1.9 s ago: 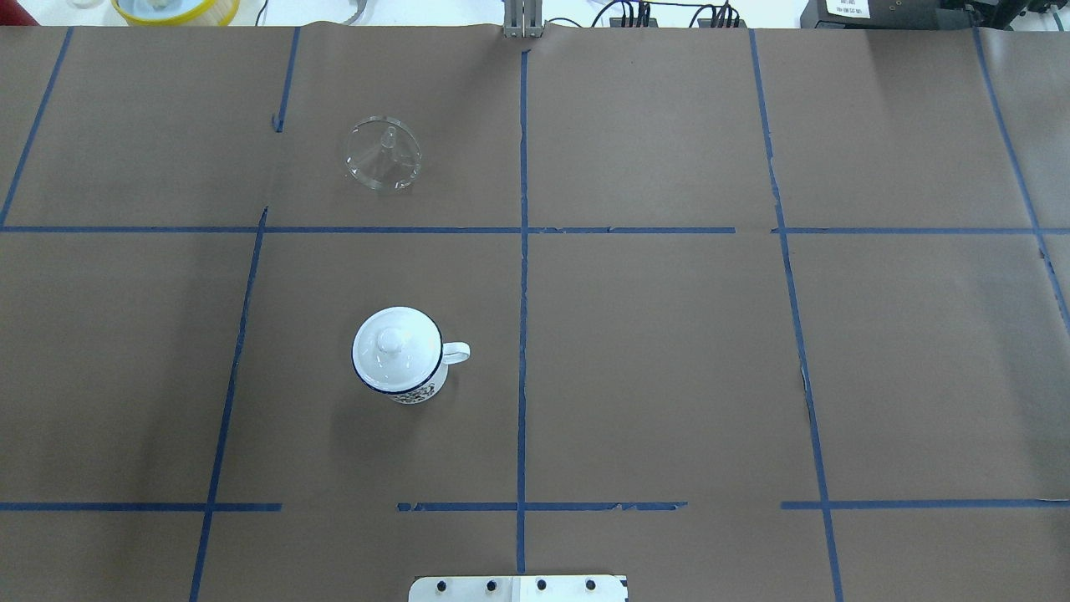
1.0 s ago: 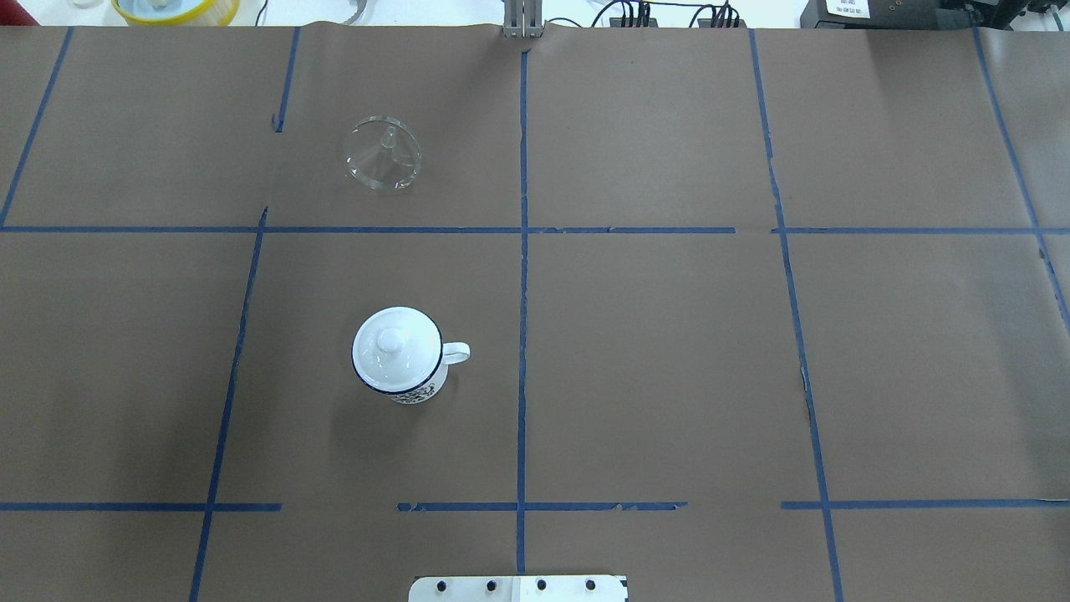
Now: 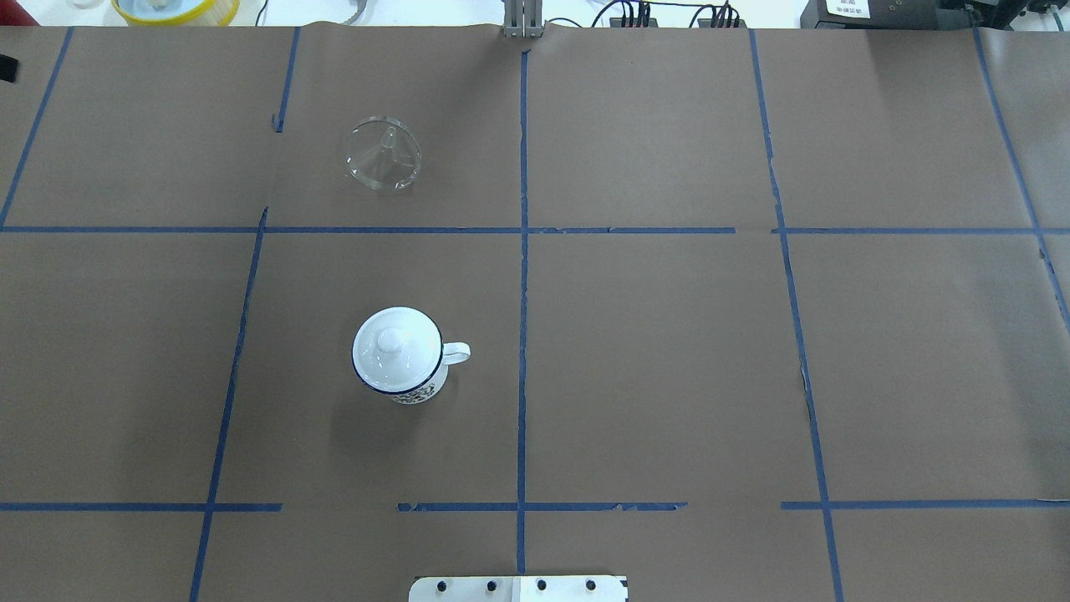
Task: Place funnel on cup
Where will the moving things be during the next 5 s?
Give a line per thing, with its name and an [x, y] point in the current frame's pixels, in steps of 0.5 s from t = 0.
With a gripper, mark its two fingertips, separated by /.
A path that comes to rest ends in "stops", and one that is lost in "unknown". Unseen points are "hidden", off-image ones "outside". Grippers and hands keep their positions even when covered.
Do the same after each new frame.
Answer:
robot's left gripper: outside/[13, 73] [166, 190]/[231, 200] [321, 263]/[396, 254] [359, 297]/[432, 288] [355, 320]/[427, 312] [368, 331]/[425, 324] [369, 338]/[426, 331] [369, 341]/[424, 334] [371, 342]/[418, 336] [369, 344]/[412, 339] [378, 342]/[405, 339]

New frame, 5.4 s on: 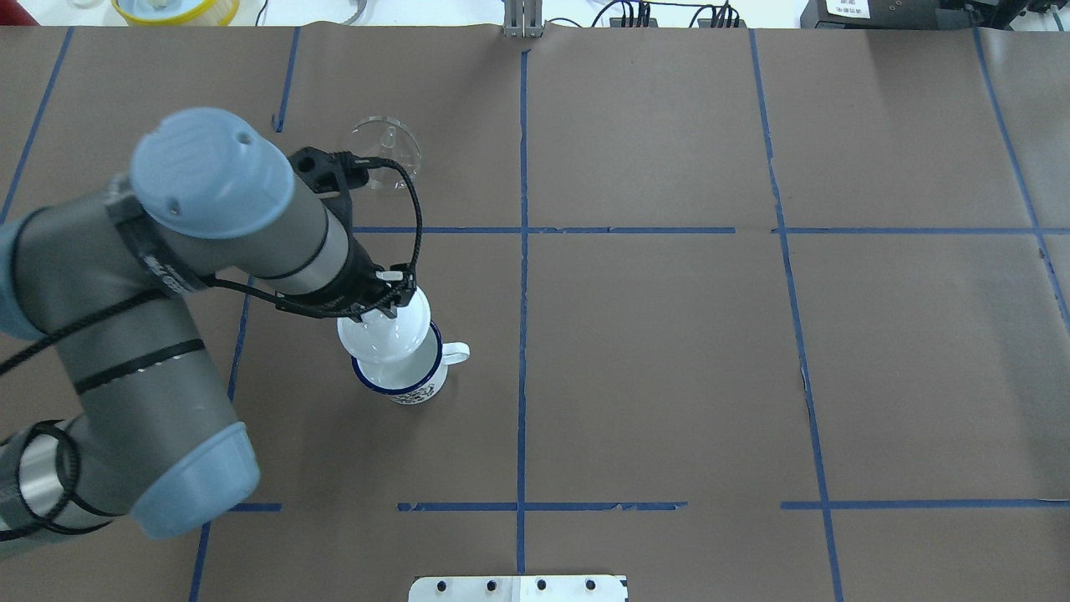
white cup lid: [383, 319] [274, 308] [230, 320] [251, 337] [269, 354] [275, 358] [278, 358] [278, 358] hidden hidden hidden
robot's left gripper: [362, 315]/[391, 312] [225, 291]/[255, 294] [206, 309]/[232, 312] [231, 332]/[255, 336] [250, 346]/[273, 351] [257, 351]/[280, 355] [259, 340]/[302, 348] [289, 252]/[351, 232] [349, 180]/[375, 121] [400, 160]/[406, 98] [397, 171]/[399, 113]

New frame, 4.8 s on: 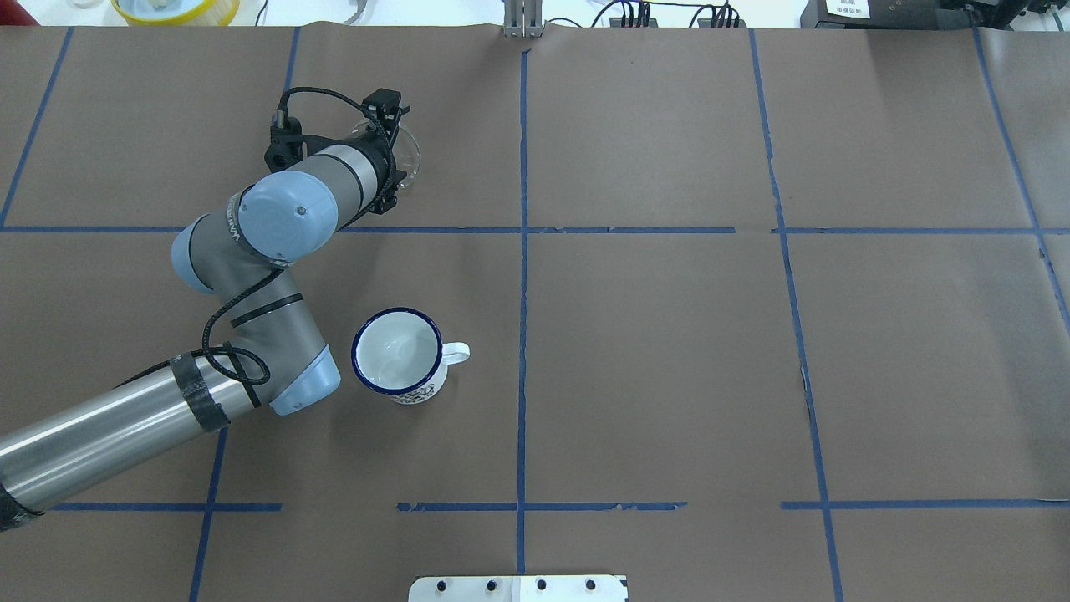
clear glass funnel: [383, 154] [383, 154] [383, 154] [382, 152] [380, 149] [416, 132] [407, 174] [362, 263] [342, 321] [364, 328] [385, 335]
robot's left gripper: [400, 169]/[404, 110] [388, 157]/[387, 107] [369, 138]/[365, 92] [374, 129]/[372, 101] [376, 113]/[376, 111] [413, 91]/[413, 88] [431, 119]/[432, 116] [391, 235]/[394, 233] [386, 301]/[389, 300] [399, 318]/[402, 317] [421, 316]/[424, 315]

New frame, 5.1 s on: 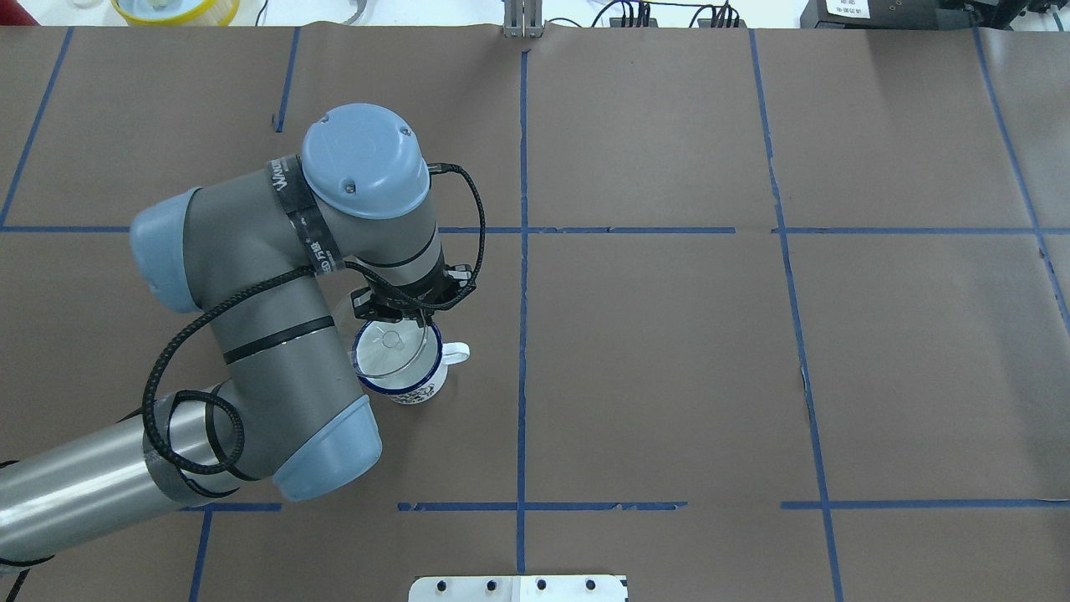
robot's left gripper: [423, 318]/[426, 318] [429, 322]/[432, 321] [411, 325]/[448, 318] [341, 294]/[416, 290] [101, 163]/[179, 180] outside outside outside outside outside outside

